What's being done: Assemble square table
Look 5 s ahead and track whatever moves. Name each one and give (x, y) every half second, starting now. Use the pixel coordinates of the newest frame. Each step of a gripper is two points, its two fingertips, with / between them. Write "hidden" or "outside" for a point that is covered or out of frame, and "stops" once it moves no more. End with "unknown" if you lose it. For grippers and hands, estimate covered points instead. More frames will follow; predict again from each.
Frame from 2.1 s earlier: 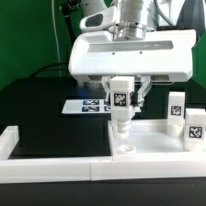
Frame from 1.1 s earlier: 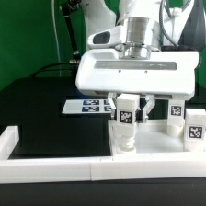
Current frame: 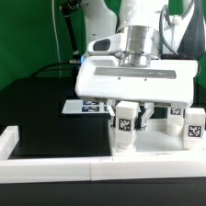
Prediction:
white table leg with tags: (126, 127) (123, 129) (123, 129) (123, 129) (123, 129) (123, 129) (122, 129) (122, 129) (124, 129) (126, 129) (126, 129)
gripper: (119, 127)/(136, 129) (111, 126)/(145, 130) (109, 126)/(147, 130) (102, 105)/(142, 106) (99, 104)/(139, 103) (103, 109)/(142, 108) (102, 117)/(140, 119) (113, 117)/(128, 119) (118, 118)/(126, 122) (127, 117)/(125, 122) (129, 114)/(139, 124)

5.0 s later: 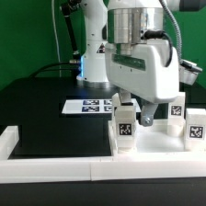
gripper: (129, 114)/(139, 124) (120, 116)/(147, 124) (117, 116)/(152, 118) (109, 121)/(147, 121) (119, 121)/(135, 122) (127, 119)/(133, 123) (129, 118)/(128, 125) (114, 122)/(138, 124) (106, 131)/(144, 130) (115, 131)/(131, 133) (119, 129)/(123, 134)

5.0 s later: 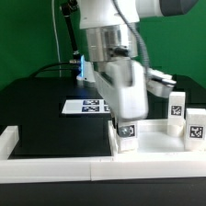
white table leg with tags: (127, 130) (125, 130) (125, 130) (125, 130) (124, 130) (123, 130) (126, 130) (132, 131) (128, 131) stops
gripper: (119, 129)/(123, 134) (120, 127)/(119, 137) (122, 127)/(148, 134) (109, 128)/(148, 127) (102, 121)/(137, 119) (108, 120)/(131, 120) (116, 127)/(128, 133) (119, 129)/(117, 137) (123, 123)/(129, 134) (121, 122)/(146, 130) (109, 127)/(148, 129)

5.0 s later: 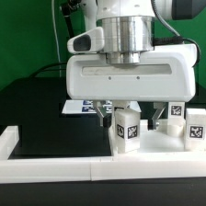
white table leg with tags: (127, 131) (127, 131) (125, 131) (122, 132) (125, 132) (128, 132) stops
gripper: (109, 127)/(148, 129) (108, 126)/(147, 124) (110, 126)/(135, 124) (112, 126)/(130, 126) (119, 125)/(132, 130) (124, 124)/(133, 131) (127, 124)/(128, 131) (133, 125)/(124, 130) (144, 120)/(146, 131) (123, 122)/(145, 130) (119, 128)/(137, 133)

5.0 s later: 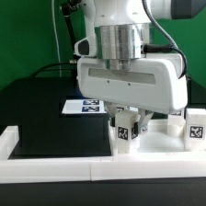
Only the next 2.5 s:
gripper: (119, 128)/(137, 133) (124, 128)/(132, 133) (130, 128)/(126, 134) (129, 128)/(122, 133) (146, 107)/(132, 116) (155, 73)/(142, 78)

